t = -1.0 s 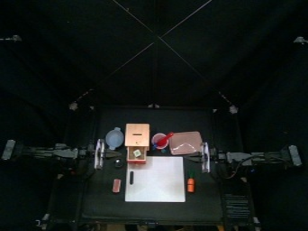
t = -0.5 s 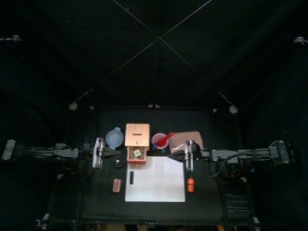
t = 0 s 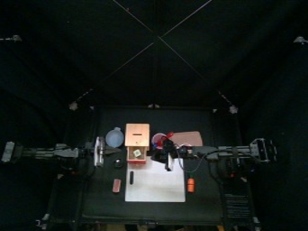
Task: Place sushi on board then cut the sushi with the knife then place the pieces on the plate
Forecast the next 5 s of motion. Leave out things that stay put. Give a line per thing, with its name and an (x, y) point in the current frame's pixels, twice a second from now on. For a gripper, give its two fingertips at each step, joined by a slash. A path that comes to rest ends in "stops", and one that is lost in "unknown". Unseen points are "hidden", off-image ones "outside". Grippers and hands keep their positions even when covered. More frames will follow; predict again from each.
white and green sushi piece: (137, 153) (137, 153) hidden hidden hidden hidden hidden hidden hidden hidden (162, 167)
blue plastic utensil: (157, 145) hidden hidden hidden hidden hidden hidden hidden (163, 144) stops
left gripper: (121, 150)/(121, 150) (120, 142)/(120, 142) (119, 140)/(119, 140) (119, 140)/(119, 140) (119, 139)/(119, 139) (119, 139)/(119, 139) (119, 139)/(119, 139) (119, 139)/(119, 139) (119, 139)/(119, 139) (118, 137)/(118, 137) (118, 135)/(118, 135)
right gripper: (151, 158)/(152, 152) (142, 159)/(143, 151) (135, 159)/(137, 151) (135, 157)/(141, 151) (135, 157)/(141, 151) (135, 156)/(140, 152) (135, 156)/(139, 152) (135, 156)/(139, 152) (137, 157)/(140, 153) (145, 161)/(146, 157) (158, 168)/(159, 164)

